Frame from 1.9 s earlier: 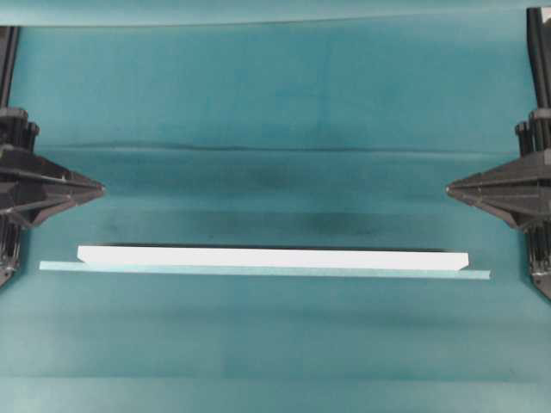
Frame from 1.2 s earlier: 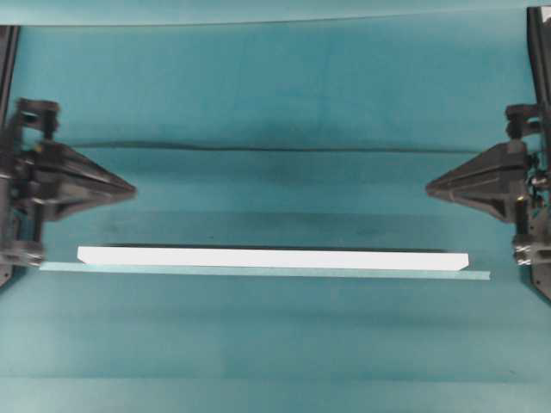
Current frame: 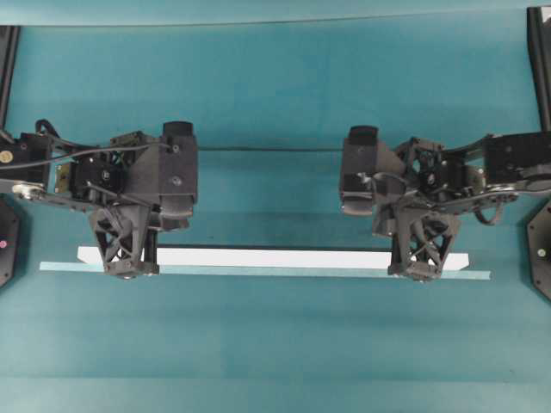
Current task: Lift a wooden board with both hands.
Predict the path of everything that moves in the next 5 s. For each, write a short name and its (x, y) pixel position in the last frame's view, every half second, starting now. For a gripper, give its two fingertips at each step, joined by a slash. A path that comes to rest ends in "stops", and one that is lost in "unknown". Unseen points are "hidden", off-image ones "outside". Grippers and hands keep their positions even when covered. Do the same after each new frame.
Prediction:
long white wooden board: (273, 258) (273, 258) (273, 258) (273, 258) (273, 258) (273, 258) (273, 258) (273, 254) (272, 242) (271, 230) (269, 217)
left gripper: (189, 222)/(189, 226) (177, 195)/(176, 251) (179, 210)/(179, 265) (181, 225)/(182, 279) (184, 231)/(185, 281) (186, 234)/(187, 281) (186, 239)/(186, 274) (185, 244)/(186, 261) (180, 232)/(180, 249) (175, 220)/(175, 238) (168, 207)/(168, 226)
right gripper: (373, 228)/(373, 232) (368, 202)/(368, 257) (364, 210)/(364, 264) (360, 218)/(360, 270) (356, 226)/(356, 275) (353, 235)/(352, 279) (353, 240)/(352, 274) (354, 246)/(353, 262) (356, 233)/(355, 250) (357, 220)/(356, 238) (360, 208)/(359, 227)

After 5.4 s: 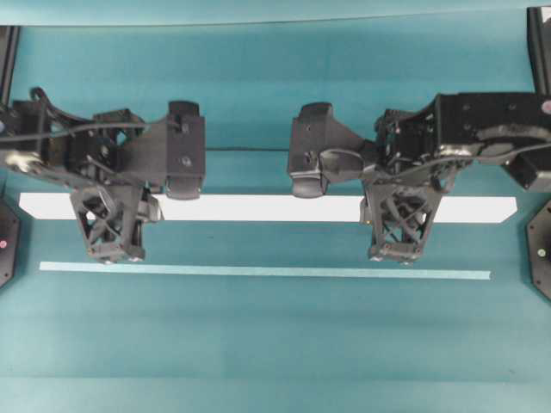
long white wooden board: (268, 207) (268, 191) (269, 165) (269, 162) (270, 160) (272, 171) (274, 189) (278, 210) (275, 225) (273, 237) (273, 247)
left gripper: (161, 197)/(161, 217) (152, 179)/(152, 202) (135, 153)/(135, 179) (137, 151)/(137, 177) (138, 149)/(138, 174) (152, 160)/(152, 184) (170, 178)/(170, 199) (181, 201)/(181, 220) (183, 217)/(183, 235) (183, 230)/(183, 247) (186, 240)/(186, 256)
right gripper: (362, 200)/(362, 219) (374, 180)/(373, 202) (383, 154)/(382, 179) (385, 152)/(384, 177) (386, 149)/(385, 174) (385, 162)/(384, 185) (382, 181)/(381, 203) (371, 203)/(370, 223) (358, 217)/(357, 235) (352, 229)/(351, 246) (351, 240)/(350, 257)

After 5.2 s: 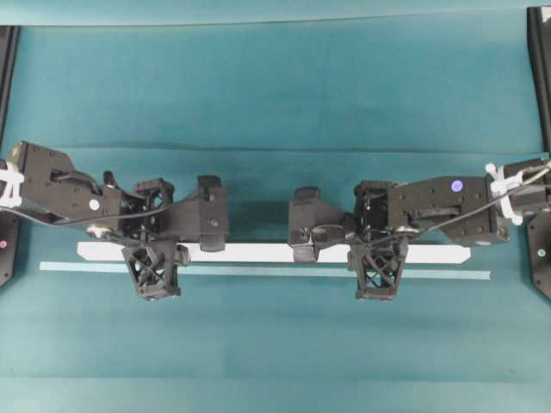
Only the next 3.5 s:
left gripper: (188, 244)/(188, 261) (188, 246)/(188, 263) (189, 247)/(189, 263) (184, 242)/(184, 268) (181, 233)/(181, 277) (184, 217)/(184, 271) (178, 198)/(173, 252) (150, 178)/(145, 237)
right gripper: (350, 245)/(350, 262) (350, 248)/(350, 265) (350, 250)/(350, 266) (349, 245)/(348, 271) (347, 237)/(346, 281) (342, 214)/(340, 268) (348, 193)/(345, 246) (380, 173)/(378, 229)

